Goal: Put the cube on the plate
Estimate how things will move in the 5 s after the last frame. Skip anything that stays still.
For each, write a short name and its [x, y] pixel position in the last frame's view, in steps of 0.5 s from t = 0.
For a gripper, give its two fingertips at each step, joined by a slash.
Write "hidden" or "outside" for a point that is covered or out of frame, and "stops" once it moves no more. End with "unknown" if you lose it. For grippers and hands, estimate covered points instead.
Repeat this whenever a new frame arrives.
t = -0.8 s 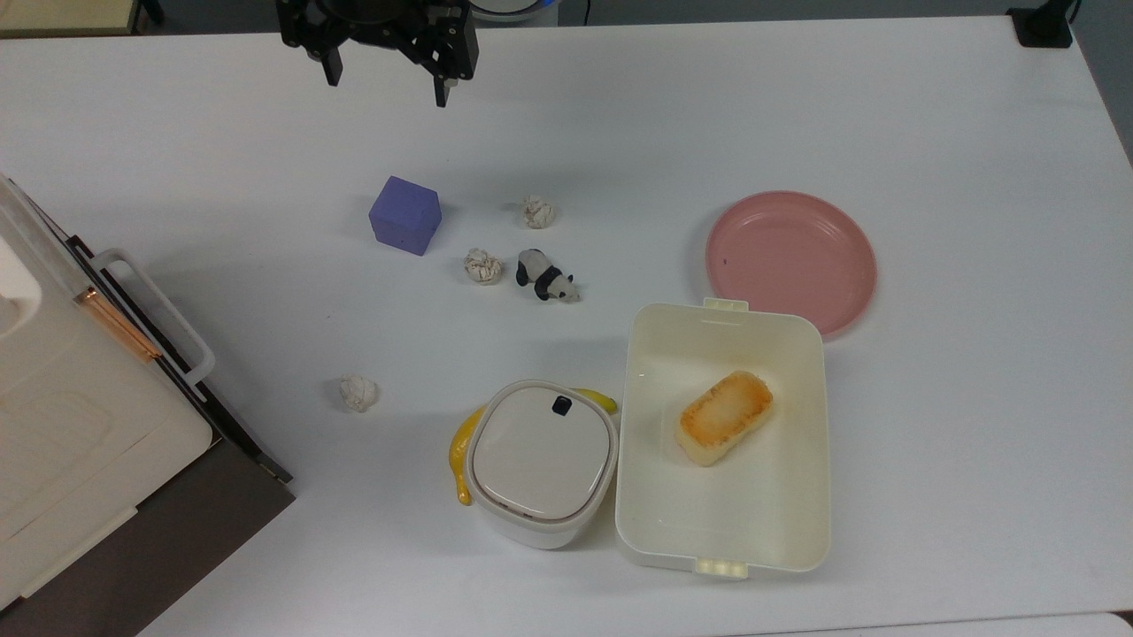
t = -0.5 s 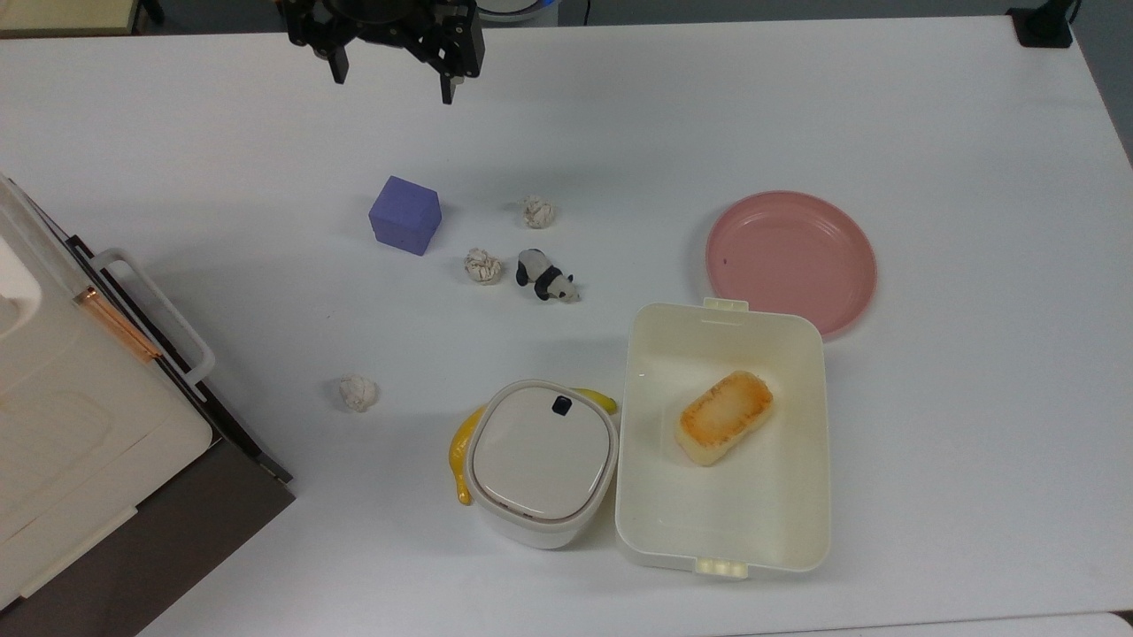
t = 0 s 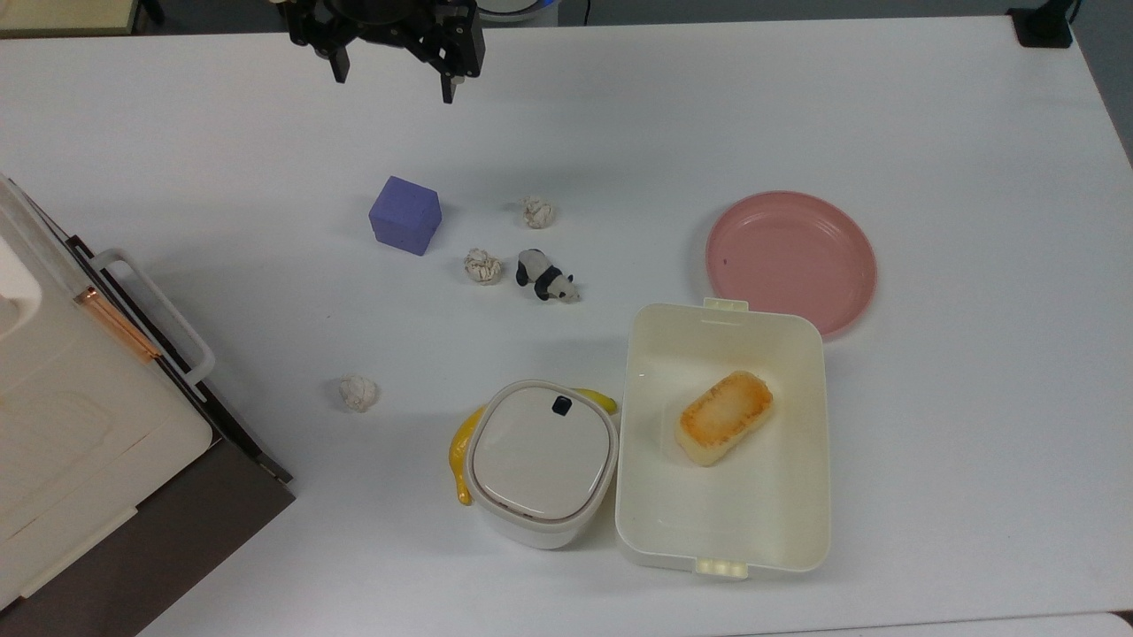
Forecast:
purple cube: [405, 216] [405, 216] [405, 216] [405, 216] [405, 216] [407, 217] [432, 217] [590, 212] [729, 219] [781, 251] [782, 253]
gripper: [346, 75]/[443, 95] [346, 75]/[443, 95] [364, 93]/[459, 110] [392, 161]/[475, 176] [367, 187]/[439, 206] [368, 210]/[435, 232] [401, 214]/[443, 228] [558, 218]/[604, 232] [732, 220]/[780, 235] [751, 213]/[830, 238] [548, 104]/[641, 119]

